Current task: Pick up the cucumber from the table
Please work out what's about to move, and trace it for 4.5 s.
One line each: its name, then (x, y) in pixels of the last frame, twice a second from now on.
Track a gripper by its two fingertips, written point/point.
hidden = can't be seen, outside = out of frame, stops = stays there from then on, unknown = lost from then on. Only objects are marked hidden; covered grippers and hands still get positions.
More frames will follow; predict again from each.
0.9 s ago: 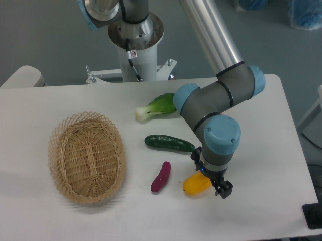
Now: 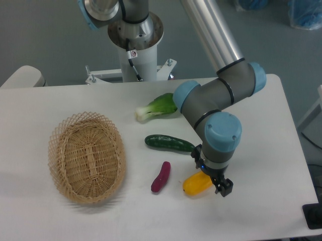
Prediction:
dark green cucumber: (170, 143) (170, 143) (170, 143) (170, 143) (173, 145) (177, 148) (182, 151) (192, 167) (200, 183) (199, 192)
gripper: (218, 192)/(200, 169) (206, 170)/(191, 147) (188, 152)/(176, 130) (184, 152)/(174, 129) (180, 151)/(173, 135) (180, 148)/(178, 142) (191, 151)/(188, 145) (202, 165)/(199, 159) (212, 181)/(208, 176) (210, 191)/(206, 185)

